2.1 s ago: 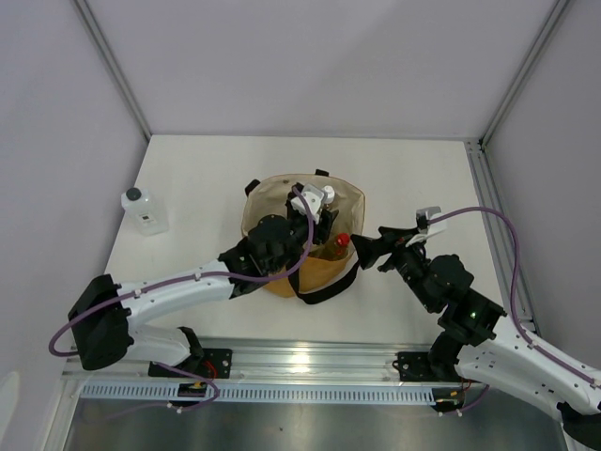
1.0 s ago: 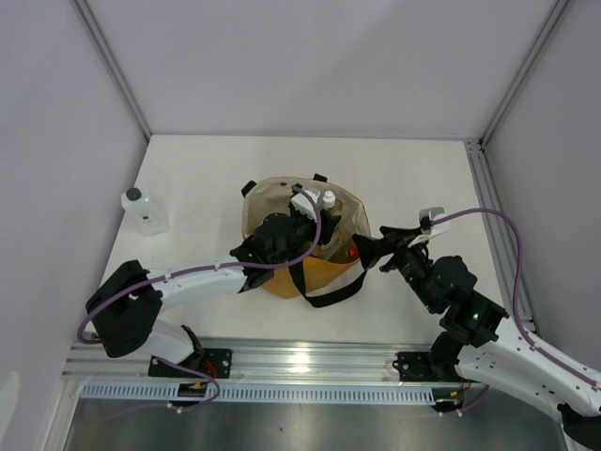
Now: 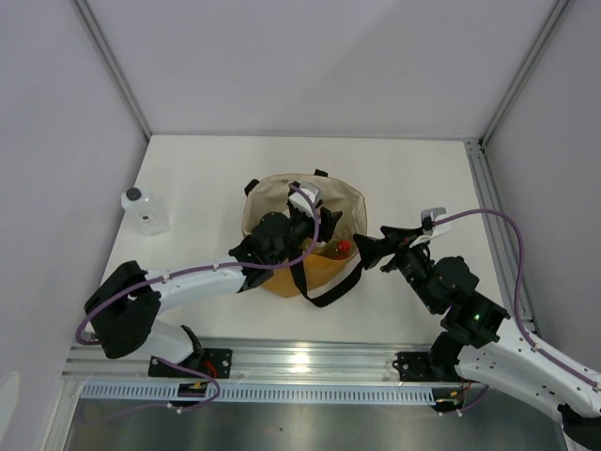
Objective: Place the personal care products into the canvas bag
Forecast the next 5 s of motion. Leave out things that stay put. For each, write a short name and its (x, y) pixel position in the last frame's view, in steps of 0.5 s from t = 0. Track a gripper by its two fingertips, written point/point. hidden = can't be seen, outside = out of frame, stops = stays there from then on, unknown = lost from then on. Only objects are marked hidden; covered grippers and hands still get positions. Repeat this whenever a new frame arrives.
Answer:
clear bottle with dark cap: (145, 211) (145, 211) (145, 211) (145, 211) (145, 211) (145, 211) (145, 211) (145, 211) (153, 210) (199, 204) (199, 201)
robot's left gripper: (323, 201)/(342, 212) (306, 184)/(331, 196) (229, 134)/(268, 134) (148, 164)/(180, 146) (126, 197)/(152, 175) (118, 211)/(141, 187) (128, 218)/(145, 192) (133, 222)/(150, 200) (135, 210)/(146, 198) (188, 197)/(202, 190) (192, 201)/(208, 195)

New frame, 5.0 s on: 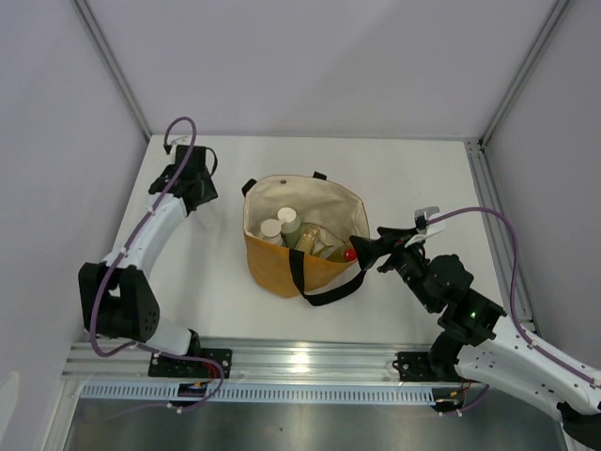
clear bottle with dark cap: (198, 201) (229, 161) (275, 191) (300, 215) (310, 226) (323, 238) (328, 240) (336, 218) stops
yellow bottle with red cap: (340, 256) (340, 256) (340, 256) (340, 256) (341, 258) (344, 262) (346, 265) (342, 257) (334, 247) (328, 240) (328, 240)
robot's left gripper: (192, 199)/(207, 193) (207, 145)/(227, 142) (264, 159)/(285, 164) (293, 192)/(312, 199) (303, 201)/(320, 209) (315, 219)/(330, 228) (319, 218)/(334, 227) (317, 215)/(337, 226) (309, 213)/(330, 225) (270, 194)/(307, 208) (232, 226)/(267, 239)

